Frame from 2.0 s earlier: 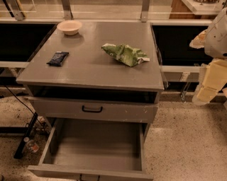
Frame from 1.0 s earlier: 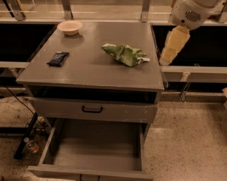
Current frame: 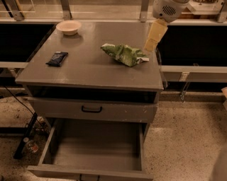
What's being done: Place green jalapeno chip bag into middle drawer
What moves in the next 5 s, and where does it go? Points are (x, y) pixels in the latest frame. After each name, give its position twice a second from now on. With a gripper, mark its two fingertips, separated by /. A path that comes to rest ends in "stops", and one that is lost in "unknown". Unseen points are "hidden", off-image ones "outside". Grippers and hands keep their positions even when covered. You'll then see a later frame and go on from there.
robot gripper: (146, 52)/(152, 16) (137, 53)/(142, 20) (127, 54)/(133, 24) (127, 54)/(132, 25) (125, 58)/(131, 31) (123, 63)/(129, 37) (121, 67)/(127, 42) (120, 66)/(126, 45) (120, 65)/(125, 48) (121, 64)/(125, 51) (122, 62)/(124, 54)

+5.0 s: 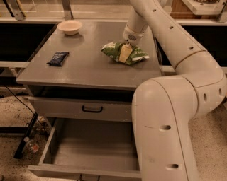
green jalapeno chip bag: (124, 53) (124, 53) (128, 48) (137, 39) (150, 39) (160, 49) (157, 51) (157, 61) (156, 74) (156, 75) (149, 87)
robot gripper: (122, 62)/(124, 54) (122, 62)/(124, 54) (126, 57)/(128, 49) (134, 49)/(137, 41) (146, 49)/(149, 41) (155, 59)/(158, 50) (152, 62)/(155, 53) (153, 71)/(155, 62) (154, 85)/(154, 75) (153, 86)/(154, 75) (145, 99)/(146, 88)

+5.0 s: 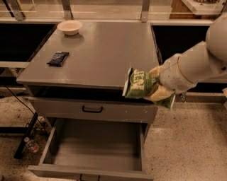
green jalapeno chip bag: (149, 87) (140, 101) (134, 117) (132, 120) (130, 127) (129, 130) (128, 134) (127, 139) (126, 141) (126, 142) (126, 144)
robot gripper: (145, 99)/(146, 88) (138, 112)/(139, 102) (132, 127)/(133, 117) (130, 130)/(132, 121) (128, 137)/(129, 128) (127, 139)/(129, 131) (126, 144)/(128, 135) (125, 148)/(127, 140) (124, 149)/(126, 142) (123, 150)/(126, 143) (123, 151)/(125, 144)

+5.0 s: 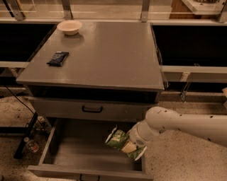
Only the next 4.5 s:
green jalapeno chip bag: (126, 144) (124, 144) (122, 145) (122, 147) (121, 150) (119, 151) (117, 153) stops
robot gripper: (123, 151)/(125, 144) (121, 152)/(123, 145) (119, 152)/(122, 146) (118, 154)/(121, 148) (117, 156)/(120, 150) (116, 158)/(118, 152) (113, 159)/(116, 152) (113, 159)/(116, 152) (113, 159)/(116, 152) (112, 161)/(116, 150)

